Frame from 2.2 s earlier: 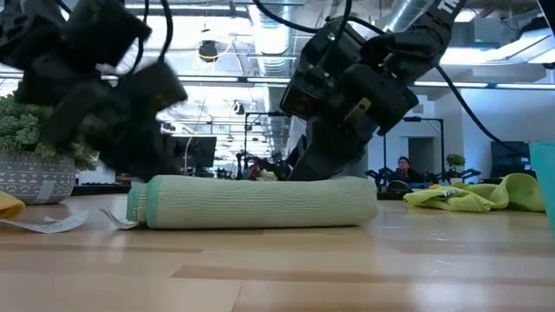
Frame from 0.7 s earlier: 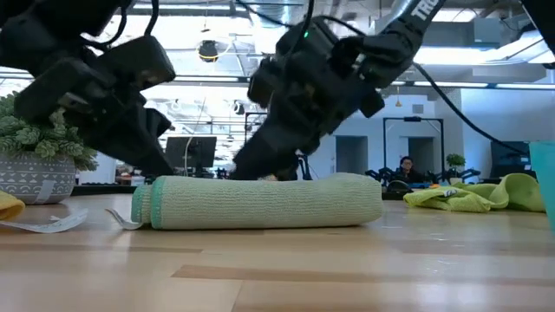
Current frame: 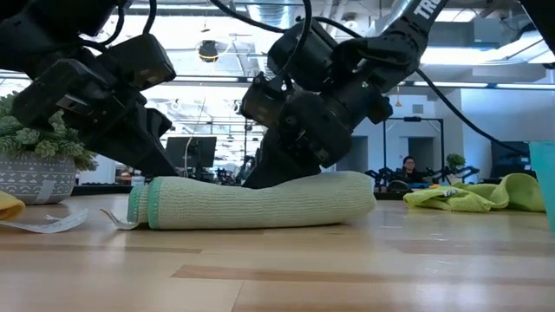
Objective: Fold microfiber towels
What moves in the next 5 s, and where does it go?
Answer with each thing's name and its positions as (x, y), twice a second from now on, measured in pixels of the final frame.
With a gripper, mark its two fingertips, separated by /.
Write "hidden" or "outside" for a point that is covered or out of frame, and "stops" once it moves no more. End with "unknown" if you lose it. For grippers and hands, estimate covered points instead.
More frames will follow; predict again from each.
rolled pale green towel: (253, 202) (363, 114) (473, 26) hidden hidden hidden hidden hidden hidden hidden hidden
translucent teal bin: (546, 184) (546, 184) (546, 184) (546, 184) (542, 187) (531, 189) (530, 189) (529, 189) (540, 179) (531, 189) (514, 189)
robot's left gripper: (176, 181)/(176, 181) (178, 174)/(178, 174) (179, 167)/(179, 167) (205, 143)/(205, 143) (219, 132)/(219, 132) (219, 132)/(219, 132) (223, 124)/(223, 124) (224, 123)/(224, 123) (227, 117)/(227, 117) (231, 108)/(231, 108) (232, 105)/(232, 105)
robot's right gripper: (247, 240)/(246, 240) (300, 160)/(299, 160) outside outside outside outside outside outside outside outside outside

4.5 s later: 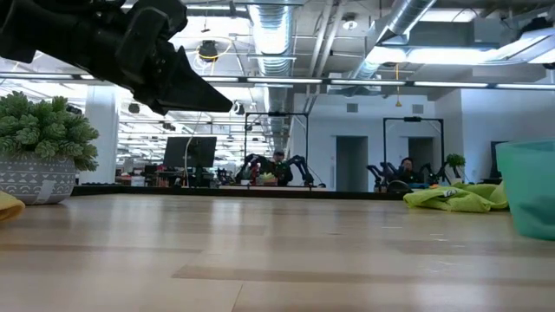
rolled pale green towel: hidden hidden (507, 185) (508, 185) (509, 185) (509, 185) (468, 184) (407, 184) (346, 185) (334, 185) (334, 185)
translucent teal bin: (531, 189) (514, 189) (498, 189) (499, 189) (499, 189) (499, 189) (451, 186) (398, 186) (345, 186) (334, 185) (334, 185)
robot's left gripper: (231, 108)/(231, 108) (232, 105)/(232, 105) (232, 105)/(232, 105) (232, 105)/(232, 105) (235, 108)/(235, 108) (235, 109)/(235, 109) (214, 81)/(214, 81) (193, 100)/(193, 100) (212, 50)/(212, 50) (223, 28)/(223, 28) (231, 83)/(231, 83)
robot's right gripper: outside outside outside outside outside outside (432, 222)/(431, 222) (278, 131)/(277, 131) (358, 98)/(358, 98) (495, 176)/(490, 173) (461, 206)/(462, 205)

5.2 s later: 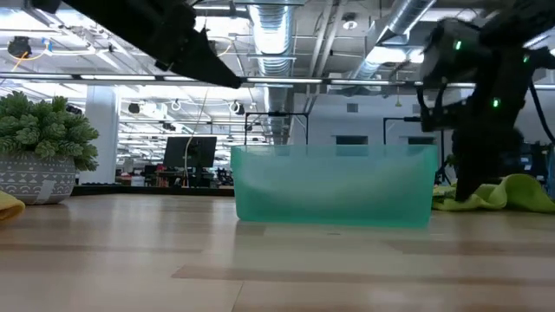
rolled pale green towel: (334, 185) (334, 185) (334, 185) (334, 185) (334, 185) (334, 185) (328, 184) (253, 182) (265, 183) stops
translucent teal bin: (334, 185) (334, 185) (334, 185) (334, 185) (334, 185) (334, 185) (327, 185) (254, 183) (265, 184) stops
lime green microfiber towel: (486, 196) (481, 130) (477, 69) (464, 97) (493, 211) (495, 211) (494, 211) (479, 216) stops
robot's left gripper: (239, 86)/(239, 86) outside outside outside (296, 54)/(302, 51) (266, 127)/(277, 124) (283, 173)/(292, 172) (255, 171)/(256, 171) (225, 168)/(231, 170) (236, 147)/(252, 147) (312, 86)/(325, 77)
robot's right gripper: (460, 202)/(460, 202) (465, 11)/(465, 11) outside outside outside (411, 88)/(415, 98) (399, 112)/(403, 118) (416, 99)/(415, 109) (422, 96)/(420, 105) (498, 102)/(476, 113) (537, 227)/(504, 215)

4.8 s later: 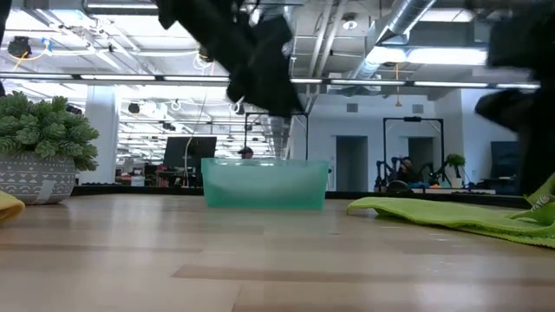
lime green microfiber towel: (479, 216) (476, 218) (479, 217) (502, 182) (496, 156) (491, 147) (485, 143) (505, 194) (519, 211) (513, 188) (509, 169)
robot's left gripper: (287, 119)/(299, 116) (316, 78)/(328, 71) (312, 83)/(324, 77) (322, 79)/(323, 78) (370, 146)/(372, 168) (388, 190)/(397, 219) (374, 217)/(377, 225) (322, 58)/(322, 58) (446, 77)/(470, 69) outside (542, 120)/outside
robot's right gripper: outside/(525, 189) (553, 226)/(522, 220) outside (535, 102)/(533, 102) outside outside outside outside outside outside outside

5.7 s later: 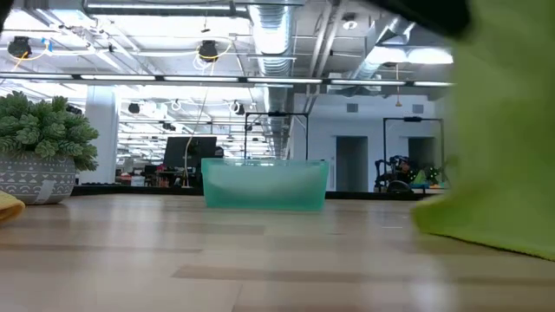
lime green microfiber towel: (503, 143) (364, 155) (259, 184) (178, 224) (180, 230) (180, 236) (247, 232) (321, 244) (358, 237) (396, 229) (401, 225)
robot's left gripper: (472, 35)/(473, 35) outside (247, 102)/(247, 102) (200, 99)/(200, 99) (152, 114)/(152, 114) (138, 145)/(138, 145) (197, 138)/(190, 152) (281, 169)/(281, 192) (253, 170)/(256, 192) (221, 170)/(224, 189) (309, 203)/(321, 221)
robot's right gripper: outside outside (521, 53)/(520, 54) (432, 85)/(425, 94) (300, 178)/(304, 183) (268, 219)/(274, 219) (416, 187)/(415, 187) (524, 208)/(522, 207) (524, 209)/(522, 207) (446, 171)/(447, 167) (504, 122)/(488, 121)

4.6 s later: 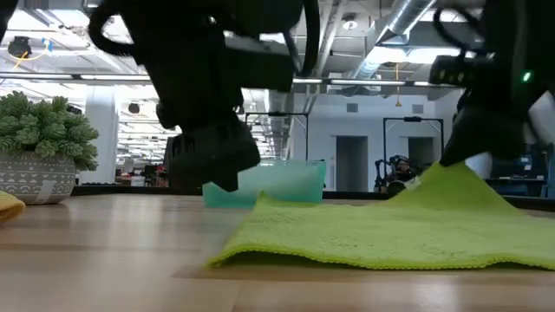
lime green microfiber towel: (403, 227) (397, 227) (380, 233) (364, 237) (369, 230) (351, 240) (354, 240) (357, 239) (361, 239) (365, 240) (369, 240)
robot's left gripper: (224, 167)/(229, 186) (326, 213)/(339, 231) (259, 209)/(264, 230) (270, 232)/(274, 254) (266, 237)/(269, 260) (273, 218)/(276, 241) (276, 211)/(282, 232) (290, 187)/(300, 204) (299, 218)/(309, 238) (322, 212)/(337, 230) (326, 199)/(342, 216)
robot's right gripper: (443, 165)/(445, 158) (520, 112)/(499, 113) (485, 181)/(468, 176) (440, 221)/(439, 219) (443, 168)/(444, 167) (451, 172)/(454, 165) outside outside outside outside outside

